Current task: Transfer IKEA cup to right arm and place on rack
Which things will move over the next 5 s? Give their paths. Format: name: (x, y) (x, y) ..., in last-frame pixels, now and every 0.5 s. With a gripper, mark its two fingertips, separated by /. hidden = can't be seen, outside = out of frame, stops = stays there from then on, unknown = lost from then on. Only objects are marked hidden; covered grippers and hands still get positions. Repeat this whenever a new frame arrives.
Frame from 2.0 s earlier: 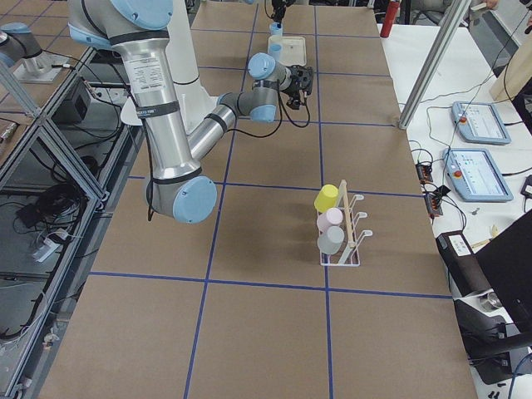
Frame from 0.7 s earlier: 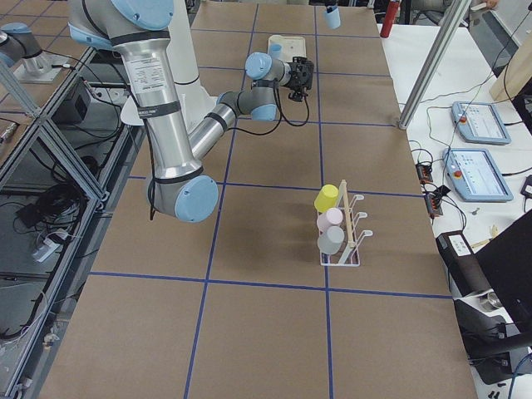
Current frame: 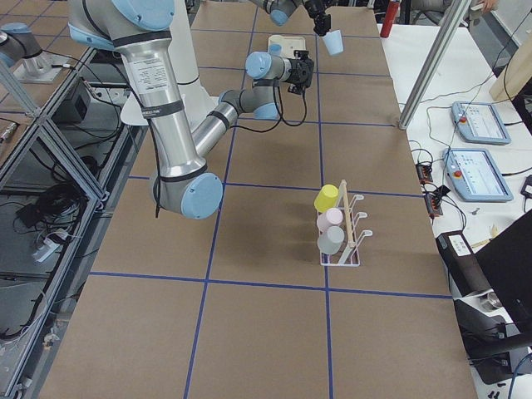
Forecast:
light blue cup: (333, 42) (335, 38) (336, 36) (333, 39) (331, 43) (328, 45) (325, 48) (322, 50) (320, 51) stops
robot's left gripper: (329, 42)/(329, 42) (329, 46)/(330, 45) (329, 42)/(329, 41) (325, 41)/(325, 40) (323, 49)/(324, 48) (319, 52)/(320, 51) (316, 55)/(317, 54) (313, 56)/(314, 55) (311, 56)/(311, 56) (309, 58)/(309, 57) (307, 60)/(308, 58)
robot's right gripper: (310, 62)/(306, 86) (312, 53)/(307, 76) (314, 42)/(308, 66) (317, 39)/(311, 62) (317, 38)/(311, 62) (317, 40)/(312, 63) (320, 40)/(314, 64) (322, 41)/(316, 65) (322, 42)/(316, 65) stops

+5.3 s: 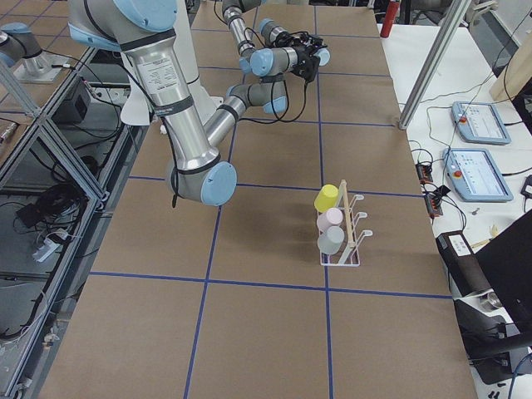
light blue cup: (318, 54) (335, 66) (351, 78) (362, 105) (367, 149) (374, 177) (382, 202) (387, 221) (381, 225) (377, 228) (373, 232)
robot's left gripper: (302, 65)/(312, 53) (299, 68)/(313, 49) (302, 68)/(312, 47) (311, 74)/(317, 57) (314, 76)/(320, 61) stops
robot's right gripper: (325, 46)/(320, 63) (332, 50)/(327, 67) (353, 67)/(349, 85) (375, 102)/(372, 119) (375, 151)/(376, 164) (381, 185)/(384, 201) (393, 206)/(397, 223) (393, 212)/(397, 229) (387, 216)/(392, 232) (381, 219)/(385, 235) (378, 221)/(383, 237)

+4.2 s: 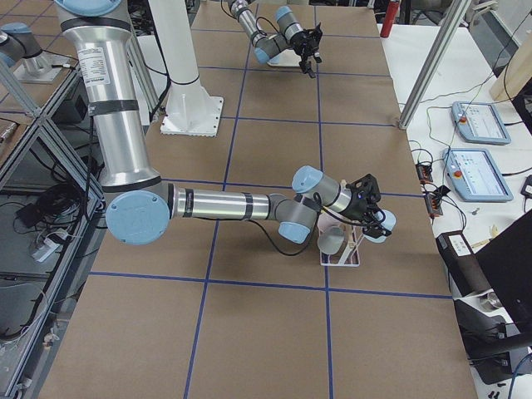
light blue cup: (379, 226) (375, 230) (371, 234) (367, 237) stops
robot's left gripper: (314, 76)/(319, 62) (314, 77)/(319, 63) (313, 76)/(319, 62) (313, 76)/(319, 62) (317, 64)/(323, 50) (317, 50)/(319, 40) (316, 33)/(315, 29) (312, 29)/(309, 29) (306, 25)/(301, 30) (299, 24)/(294, 31) (286, 27)/(280, 33)
robot's right gripper: (384, 216)/(389, 233) (380, 220)/(384, 237) (376, 218)/(381, 239) (374, 212)/(380, 235) (372, 194)/(380, 216) (371, 165)/(379, 188) (365, 132)/(366, 158) (352, 104)/(347, 130) (347, 93)/(341, 118) stops

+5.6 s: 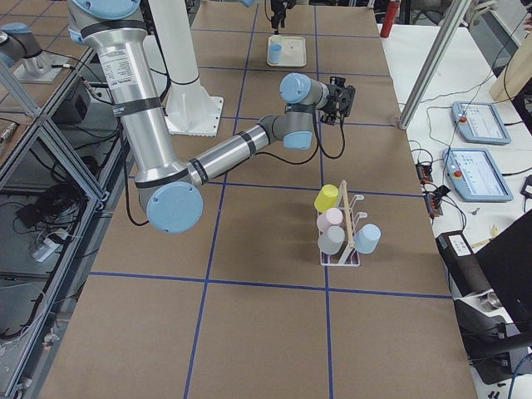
cream white cup: (275, 44) (275, 44) (275, 44) (275, 44) (275, 44) (286, 36) (300, 27) (315, 21) (334, 24) (333, 36) (330, 50)
robot's left gripper: (282, 28)/(276, 35) (283, 31)/(278, 36) (282, 33)/(277, 38) (281, 36)/(277, 40) (280, 38)/(278, 40) (280, 36)/(280, 37) (299, 19)/(299, 19) (323, 11)/(323, 11) (335, 20)/(335, 20) (332, 38)/(332, 38) (325, 56)/(325, 55)
robot's right gripper: (345, 91)/(339, 117) (345, 92)/(339, 117) (345, 93)/(339, 118) (345, 93)/(339, 118) (345, 93)/(339, 118) (345, 93)/(338, 118) (344, 89)/(337, 114) (342, 86)/(336, 112) (341, 84)/(335, 110) (339, 81)/(333, 106) (338, 68)/(330, 93)

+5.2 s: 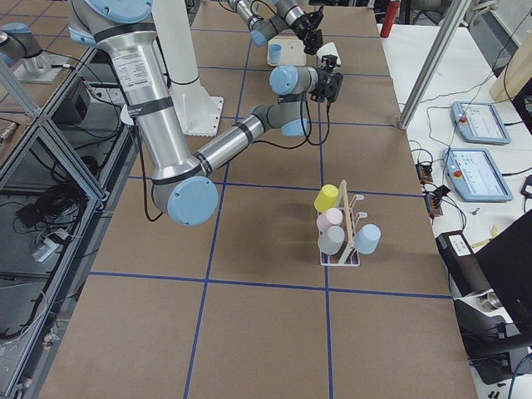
robot's right gripper: (336, 64)/(329, 88) (334, 61)/(326, 84) (332, 62)/(324, 85) (329, 59)/(321, 81) (332, 57)/(324, 79) (334, 52)/(326, 74) stops

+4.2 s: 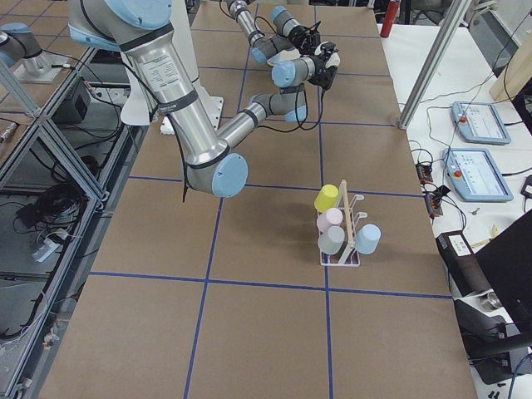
cream white cup: (327, 57) (326, 57) (325, 58) (327, 58) (329, 57) (332, 57) (349, 76) (373, 104) (381, 144) (384, 178) (380, 196)
robot's left gripper: (321, 61)/(321, 60) (318, 63)/(319, 62) (318, 63)/(318, 63) (318, 64)/(318, 63) (315, 66)/(319, 59) (310, 68)/(323, 49) (312, 66)/(324, 47) (319, 59)/(329, 38) (323, 60)/(332, 41) (322, 60)/(329, 47) (318, 51)/(324, 41)
robot's right gripper: (336, 51)/(328, 72) (336, 50)/(328, 72) (336, 50)/(328, 71) (336, 49)/(328, 71) (336, 52)/(330, 68) (339, 52)/(333, 67) (358, 65)/(352, 81) (385, 100)/(380, 118) (403, 135)/(400, 153) (395, 172)/(396, 188) (391, 193)/(393, 209)

